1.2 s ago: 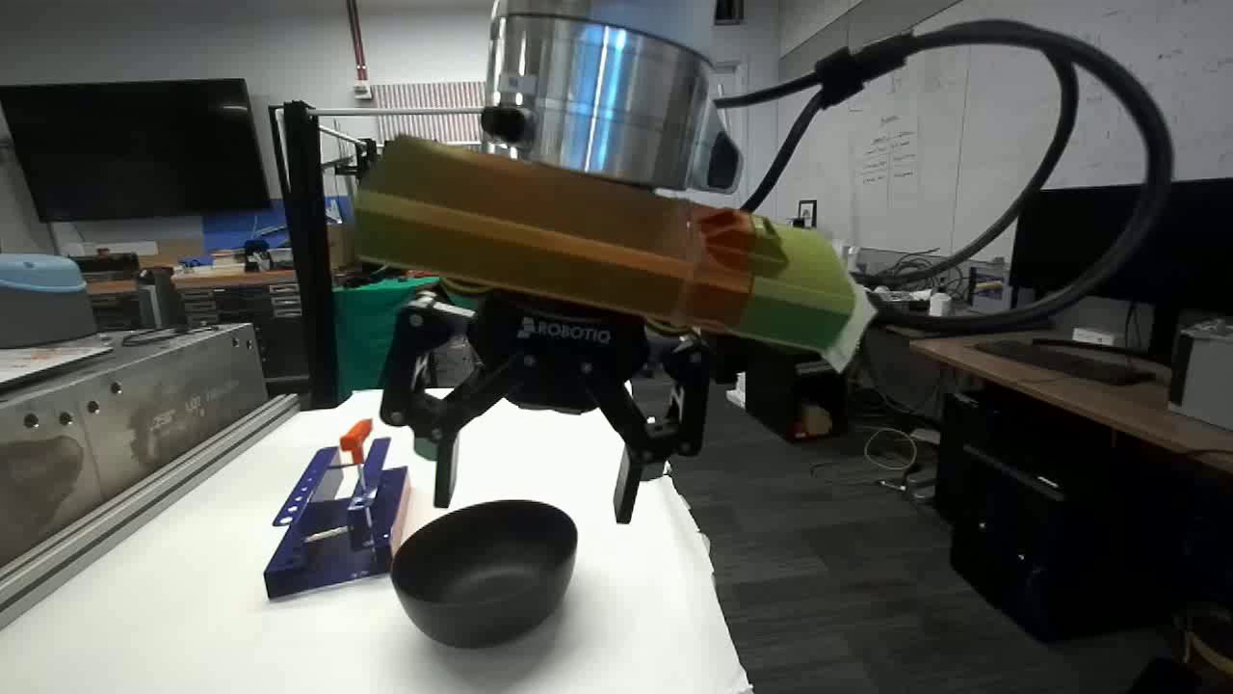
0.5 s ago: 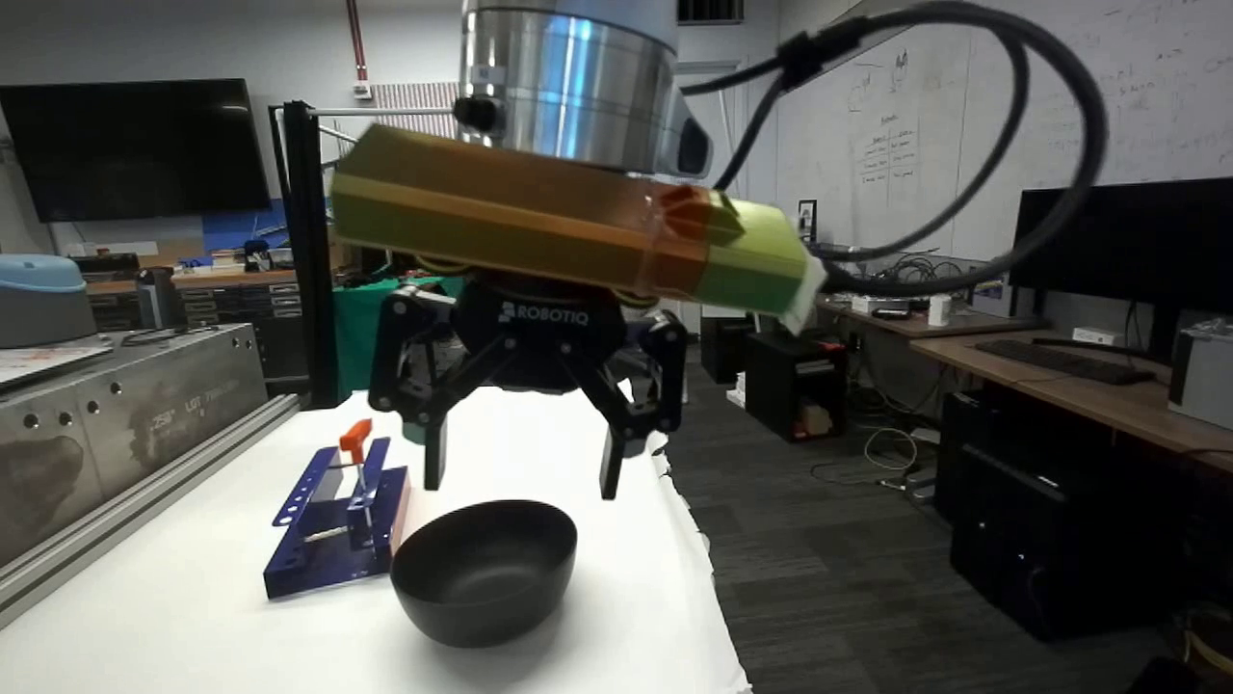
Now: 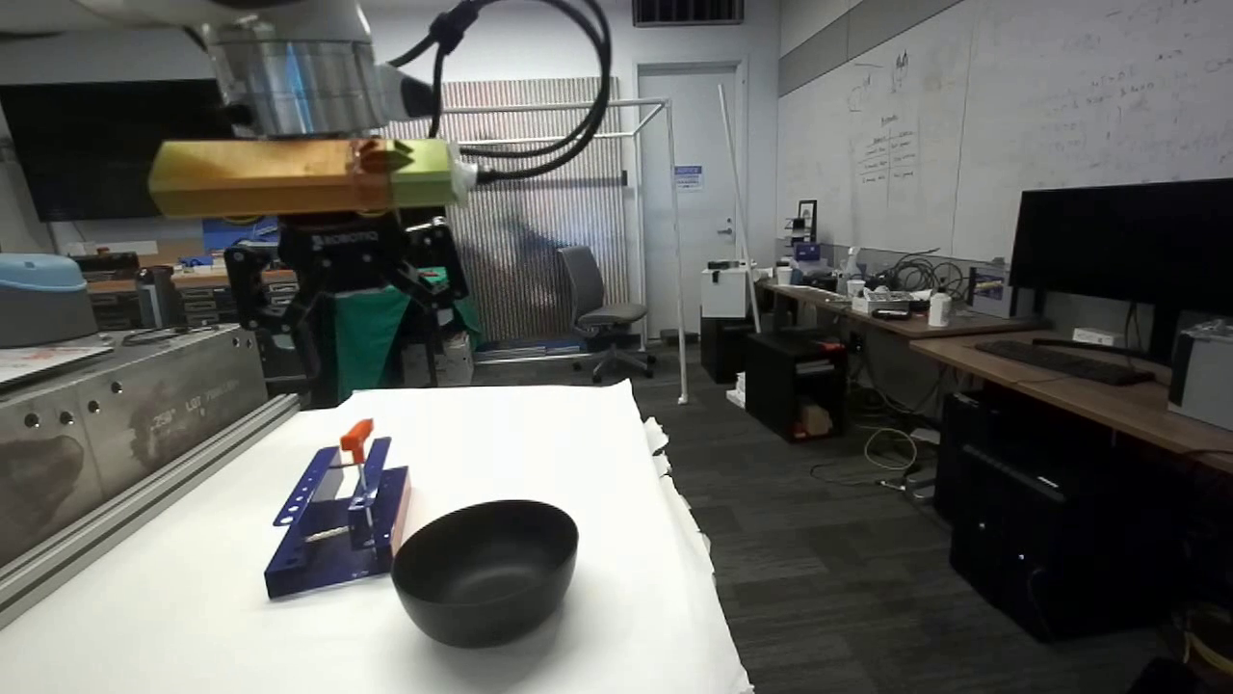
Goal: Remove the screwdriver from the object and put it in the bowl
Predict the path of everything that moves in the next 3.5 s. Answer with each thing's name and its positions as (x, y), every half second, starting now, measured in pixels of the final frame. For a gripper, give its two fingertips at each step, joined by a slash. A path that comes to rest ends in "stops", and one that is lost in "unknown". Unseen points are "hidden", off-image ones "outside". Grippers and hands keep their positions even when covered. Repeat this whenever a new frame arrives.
orange T-handle screwdriver: (360, 474) (360, 474) (360, 474) (370, 470) (386, 437) (406, 368) (441, 433) (477, 498)
blue metal tool rack: (339, 520) (339, 520) (339, 520) (350, 520) (367, 520) (380, 520) stops
gripper: (437, 353)/(321, 373) (402, 399)/(310, 430) (402, 431)/(320, 460) (384, 447)/(348, 461) (384, 413)/(365, 421) (415, 318)/(397, 329) (455, 432)/(436, 445) (467, 500)/(420, 523)

